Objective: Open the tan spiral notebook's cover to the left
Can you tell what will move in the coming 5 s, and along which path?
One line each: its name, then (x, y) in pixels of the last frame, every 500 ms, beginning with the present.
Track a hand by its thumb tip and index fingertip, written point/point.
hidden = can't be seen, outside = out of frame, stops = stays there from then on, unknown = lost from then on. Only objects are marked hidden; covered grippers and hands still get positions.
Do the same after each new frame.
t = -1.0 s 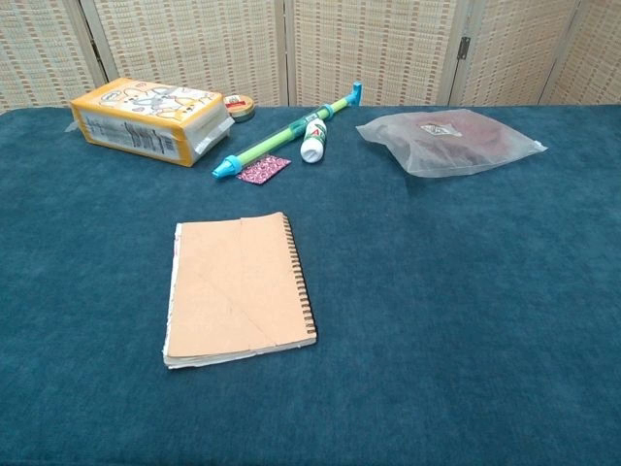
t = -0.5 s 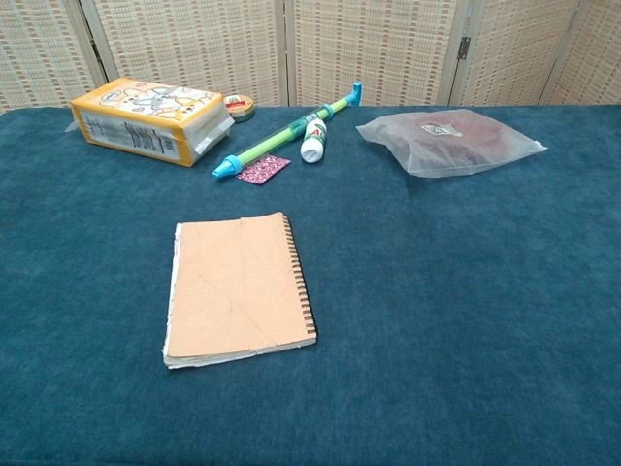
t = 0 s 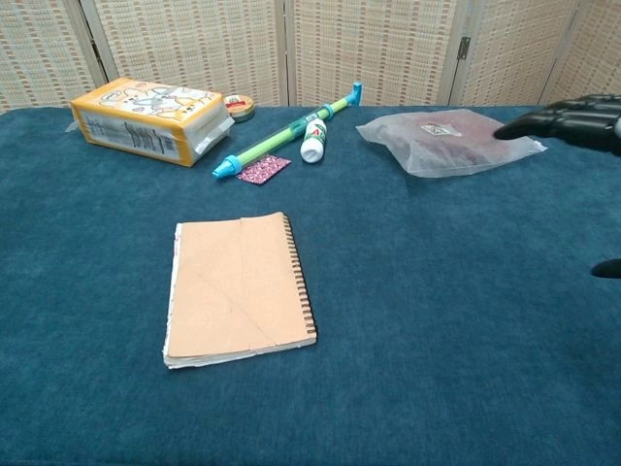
tan spiral notebook: (239, 289) (239, 289) (239, 289) (239, 289) (239, 289) (241, 289) (231, 286) (223, 281) (223, 273) (224, 266) (212, 277)
left robot hand: outside (37, 273)/(88, 186) (109, 298)/(162, 208) (148, 296)/(198, 213) (171, 293)/(217, 212) (179, 291)/(222, 211) (169, 294)/(221, 213) (160, 290)/(224, 205) (168, 270)/(219, 209) (169, 258)/(213, 227) (170, 236)/(202, 227)
right robot hand: (593, 271)/(495, 135) (444, 295)/(334, 190) (396, 310)/(290, 211) (383, 315)/(282, 225) (358, 320)/(260, 234) (325, 328)/(232, 242) (303, 329)/(210, 239) (295, 327)/(202, 238) (292, 323)/(195, 235) (292, 322)/(194, 232) (347, 271)/(260, 169)

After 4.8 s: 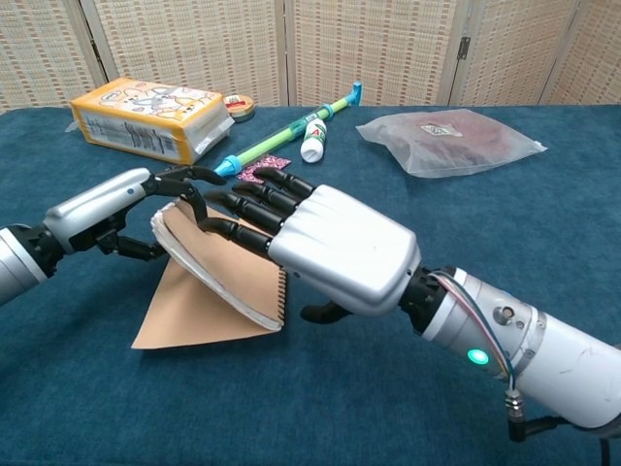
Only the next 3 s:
tan spiral notebook: (215, 273) (206, 283) (214, 290) (246, 291) (278, 300) stops
left robot hand: (170, 244)/(204, 228) (170, 225)/(199, 225) (210, 224)/(237, 227) (296, 245)/(325, 217) (321, 215)/(319, 148) (133, 163)/(122, 111) outside
right robot hand: (302, 314)/(199, 225) (415, 207)/(351, 84) (528, 130)/(513, 0) (597, 111)/(619, 0) outside outside outside

